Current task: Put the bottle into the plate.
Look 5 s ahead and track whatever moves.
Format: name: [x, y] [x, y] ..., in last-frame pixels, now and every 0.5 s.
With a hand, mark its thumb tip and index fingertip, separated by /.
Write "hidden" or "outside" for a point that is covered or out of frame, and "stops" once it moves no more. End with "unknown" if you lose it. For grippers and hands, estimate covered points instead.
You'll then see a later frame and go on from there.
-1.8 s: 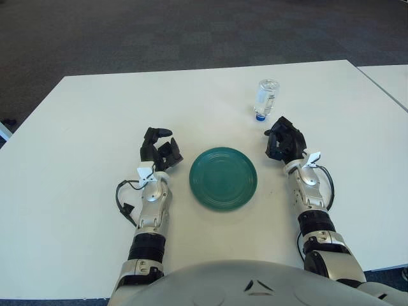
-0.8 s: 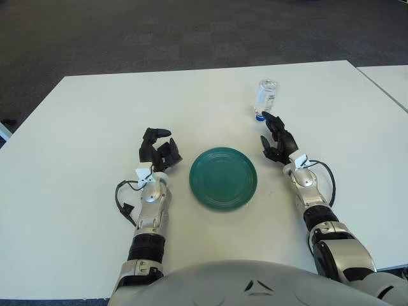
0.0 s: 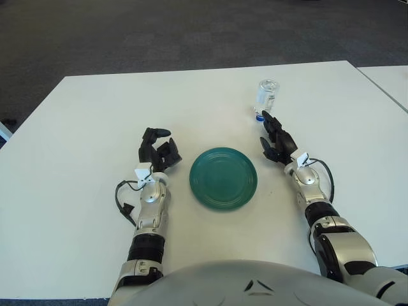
clear plastic bottle with blue cap: [266, 99] [267, 100] [268, 100] [267, 100] [266, 99] [266, 99] [264, 99] [261, 98] [256, 99] [242, 104] [233, 107]
hand on the right: [261, 137]/[263, 111] [263, 138]/[265, 111] [272, 136]/[276, 108] [287, 134]/[291, 108] [295, 133]/[299, 109] [288, 128]/[293, 107] [277, 120]/[283, 100] [268, 111]/[275, 91] [259, 103]/[267, 82] [252, 99]/[260, 77] [247, 97]/[254, 74]

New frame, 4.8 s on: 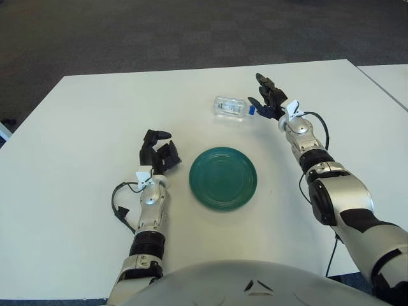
hand on the left: [171, 140]/[171, 135] [170, 140]/[170, 135] [171, 139]/[171, 134] [173, 139]/[173, 134] [175, 138]/[175, 133] [179, 135]/[179, 130] stops
hand on the right: [248, 97]/[256, 74] [245, 98]/[252, 73] [240, 103]/[251, 71] [236, 100]/[241, 62] [233, 97]/[233, 56] [234, 96]/[231, 59] [231, 104]/[226, 71] [229, 113]/[224, 82] [229, 115]/[224, 84] [231, 122]/[225, 91] [233, 128]/[227, 96]

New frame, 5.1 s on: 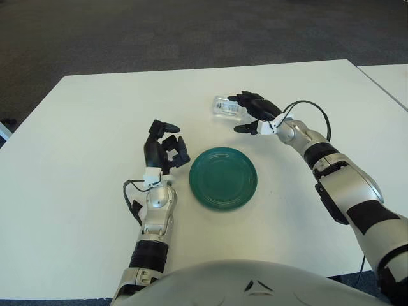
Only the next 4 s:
hand on the right: [234, 129]/[228, 98] [234, 139]/[228, 109] [235, 141]/[228, 112] [235, 142]/[229, 113] [235, 143]/[229, 113] [232, 141]/[226, 112] stops

